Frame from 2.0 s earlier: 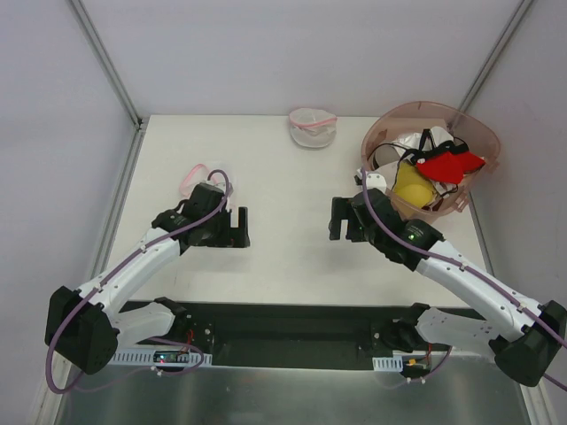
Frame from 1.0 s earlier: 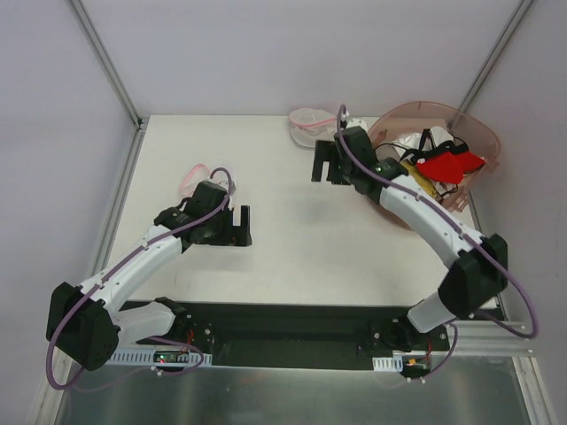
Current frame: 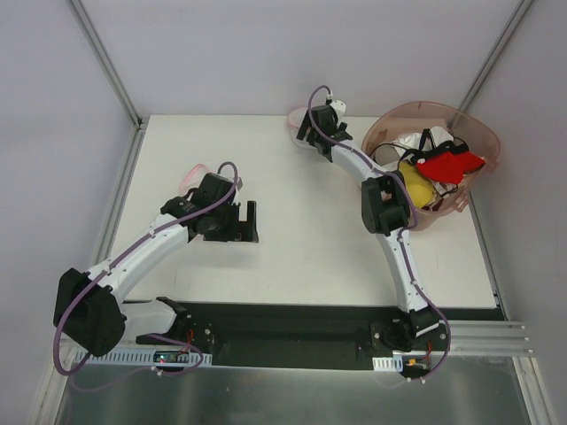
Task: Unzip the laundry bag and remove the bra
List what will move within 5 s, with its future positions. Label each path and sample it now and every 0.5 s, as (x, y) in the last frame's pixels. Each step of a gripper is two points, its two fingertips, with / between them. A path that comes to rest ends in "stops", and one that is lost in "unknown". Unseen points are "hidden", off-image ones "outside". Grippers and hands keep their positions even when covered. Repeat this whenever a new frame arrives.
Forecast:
white mesh laundry bag with pink zipper: (311, 128) (307, 137) (291, 211) (288, 236) (293, 231) (298, 241) (293, 241) (289, 232) (287, 229) (286, 229) (281, 228)
robot's left gripper: (229, 238)/(259, 239) (230, 236)/(260, 237) (224, 216)/(255, 217) (239, 228)/(267, 229) (280, 253)/(294, 258) (292, 232)/(315, 235) (247, 229)/(271, 228) (234, 236)/(261, 239) (229, 233)/(257, 236) (226, 234)/(254, 237) (224, 233)/(252, 235)
robot's right gripper: (305, 133)/(327, 141) (317, 148)/(317, 148) (303, 212)/(310, 212) (319, 234)/(346, 234) (321, 235)/(348, 236) (338, 232)/(365, 234) (300, 237)/(320, 234) (281, 227)/(297, 212) (293, 240)/(319, 233) (276, 235)/(299, 233) (290, 241)/(316, 239)

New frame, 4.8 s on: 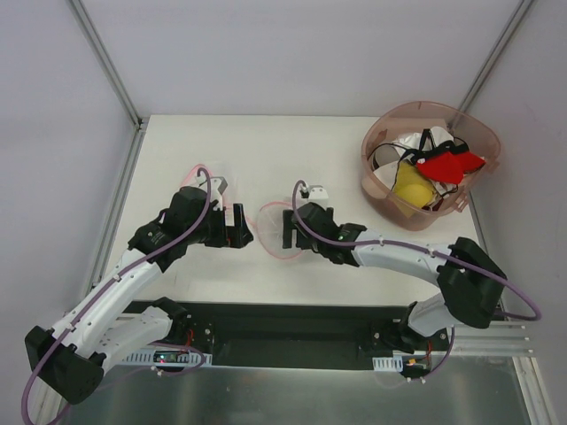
white mesh laundry bag with pink zipper: (285, 229) (274, 227) (288, 233) (292, 236) (289, 233) (288, 231) (291, 233) (288, 231) (285, 223) (286, 218) (287, 219)
robot's left gripper: (224, 233)/(253, 236) (223, 233)/(252, 235) (222, 234)/(251, 237) (222, 236)/(251, 239) (236, 237)/(263, 241) (246, 240)/(269, 244) (251, 254)/(271, 253) (254, 252)/(273, 251) (254, 252)/(273, 250) (255, 228)/(268, 226) (260, 232)/(270, 224)
robot's right gripper: (284, 235)/(311, 233) (290, 236)/(290, 236) (300, 224)/(304, 220) (314, 232)/(339, 228) (310, 241)/(321, 241) (305, 209)/(305, 209) (312, 235)/(335, 238) (304, 250)/(309, 251) (304, 232)/(304, 232) stops

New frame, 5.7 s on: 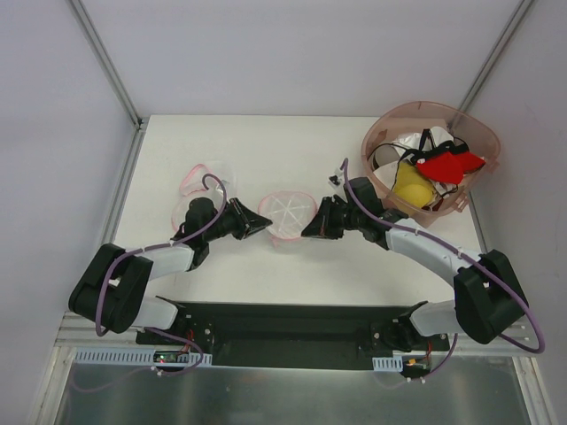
white mesh laundry bag with pink zipper: (288, 220) (281, 228) (272, 236) (268, 241) (270, 235) (274, 236) (274, 236) (283, 227) (284, 237) (283, 244) (285, 251)
robot's left gripper: (270, 221)/(271, 220) (263, 213)/(263, 212) (265, 230)/(265, 229) (263, 227)/(263, 225) (261, 224)/(261, 223) (260, 224)/(261, 223) (260, 225)/(261, 224) (243, 233)/(265, 225) (259, 222)/(277, 243) (269, 228)/(280, 251) (274, 237)/(275, 238)
robot's right gripper: (303, 233)/(303, 233) (306, 218)/(328, 217) (282, 244)/(289, 242) (276, 248)/(299, 243) (285, 232)/(301, 242) (299, 226)/(311, 236) (278, 231)/(284, 235) (293, 217)/(293, 217) (294, 228)/(294, 228) stops

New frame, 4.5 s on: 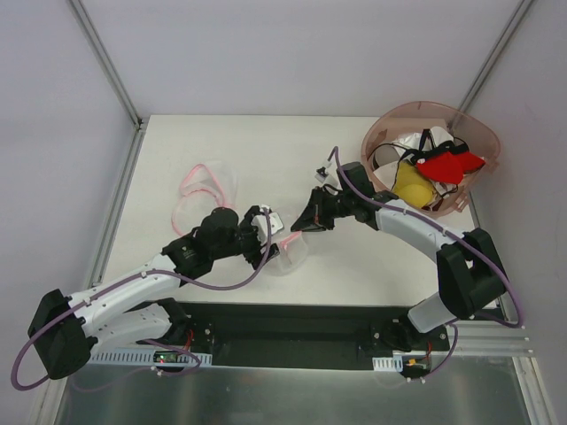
white mesh laundry bag with pink zipper: (283, 244) (285, 251) (290, 247) (294, 253) (296, 256) (297, 257) (297, 257) (303, 254) (309, 248) (305, 251) (299, 259)
robot's left gripper: (269, 228)/(280, 251) (274, 237)/(275, 238) (281, 230)/(281, 231) (285, 236)/(286, 236) (286, 239)/(287, 239) (286, 239)/(287, 240) (286, 239)/(287, 240) (290, 235)/(291, 236) (293, 231)/(294, 232) (290, 235)/(291, 236) (286, 241)/(287, 242)
robot's right gripper: (292, 229)/(292, 229) (293, 229)/(293, 229) (314, 214)/(317, 214) (293, 246)/(295, 245) (289, 245)/(294, 244) (288, 239)/(294, 238) (290, 238)/(290, 238) (299, 231)/(299, 231) (307, 223)/(307, 223) (320, 217)/(323, 218) (318, 220)/(324, 219)

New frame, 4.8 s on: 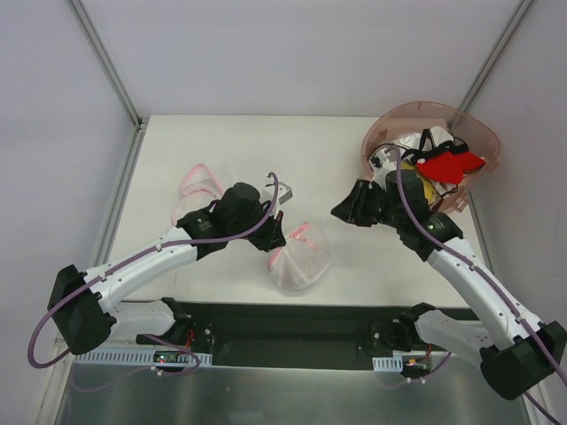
white mesh laundry bag with pink zipper: (299, 258) (299, 260) (299, 253) (301, 252) (309, 251) (315, 251) (317, 251) (318, 251) (318, 250) stops
robot's left gripper: (286, 241)/(287, 242) (286, 242)/(287, 243) (291, 234)/(292, 235) (291, 227)/(293, 233) (294, 214)/(305, 244) (303, 228)/(314, 251) (309, 231)/(319, 248) (311, 229)/(325, 251) (311, 230)/(323, 245) (313, 231)/(318, 238) (309, 230)/(315, 238)
robot's right gripper: (332, 211)/(337, 212) (305, 230)/(318, 227) (312, 210)/(333, 215) (310, 221)/(310, 221) (310, 224)/(310, 224) (317, 223)/(317, 223) stops

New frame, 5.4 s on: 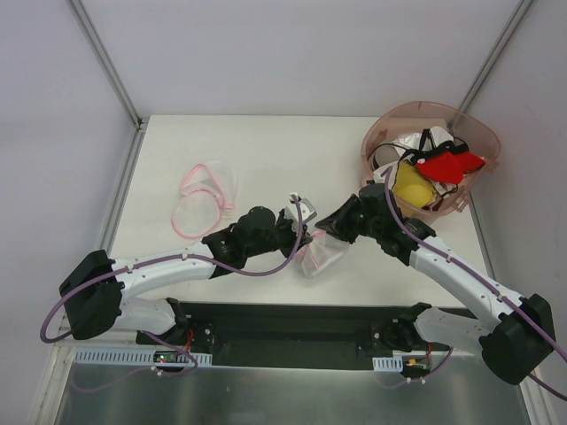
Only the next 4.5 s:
robot's right gripper: (318, 225)/(318, 225) (325, 208)/(343, 219) (313, 235)/(318, 235) (313, 238)/(323, 239) (314, 237)/(315, 237) (316, 234)/(316, 234) (315, 235)/(315, 235) (314, 234)/(331, 234) (305, 235)/(310, 235) (302, 236)/(308, 236)

